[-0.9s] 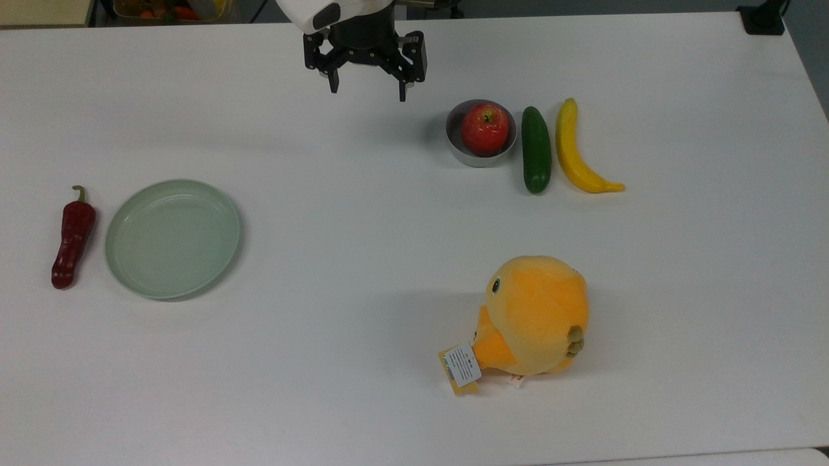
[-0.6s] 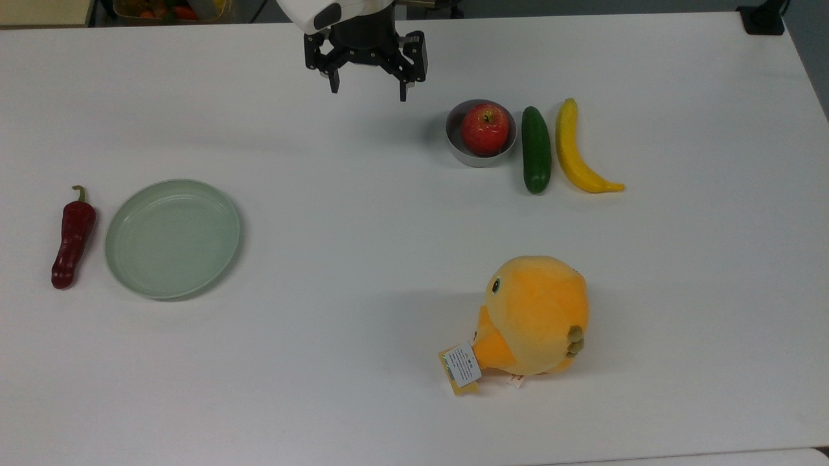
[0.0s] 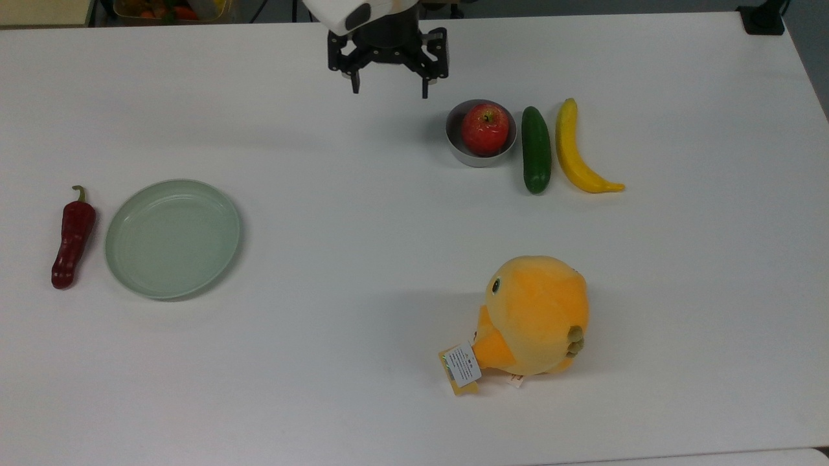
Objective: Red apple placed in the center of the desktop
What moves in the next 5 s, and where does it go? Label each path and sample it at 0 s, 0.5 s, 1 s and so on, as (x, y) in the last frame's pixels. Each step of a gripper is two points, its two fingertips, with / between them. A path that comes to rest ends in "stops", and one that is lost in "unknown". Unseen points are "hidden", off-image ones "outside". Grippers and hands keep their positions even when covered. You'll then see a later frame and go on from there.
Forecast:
red apple: (486, 129) (486, 129) (486, 129) (486, 129) (486, 129) (485, 130) (486, 130) (490, 127) (425, 138) (379, 175) (370, 191)
gripper: (359, 89)/(422, 93) (412, 88)/(472, 86) (459, 91)/(514, 83) (466, 109)/(516, 99) (462, 121)/(511, 110) (468, 124)/(501, 117) (468, 126)/(501, 118) (471, 118)/(507, 111) (409, 127)/(449, 124) (350, 157)/(391, 157) (352, 183)/(391, 183)

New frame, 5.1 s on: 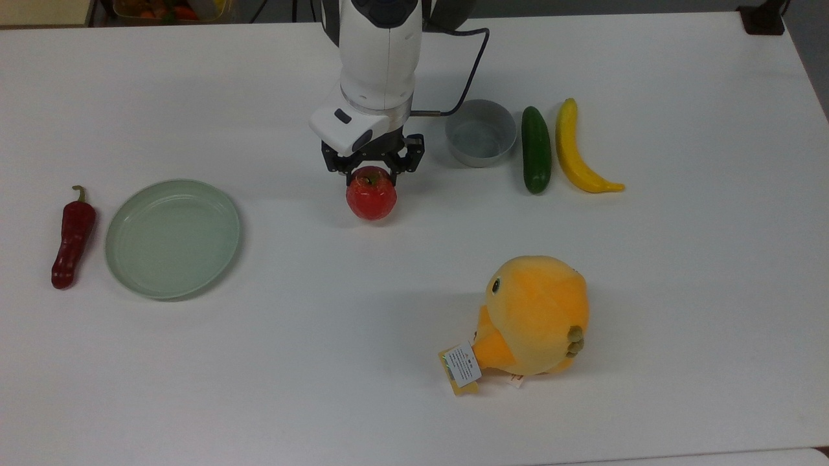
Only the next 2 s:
gripper: (352, 183)/(391, 183) (343, 180)/(400, 180) (341, 173)/(399, 174) (325, 104)/(390, 114) (328, 65)/(394, 74)

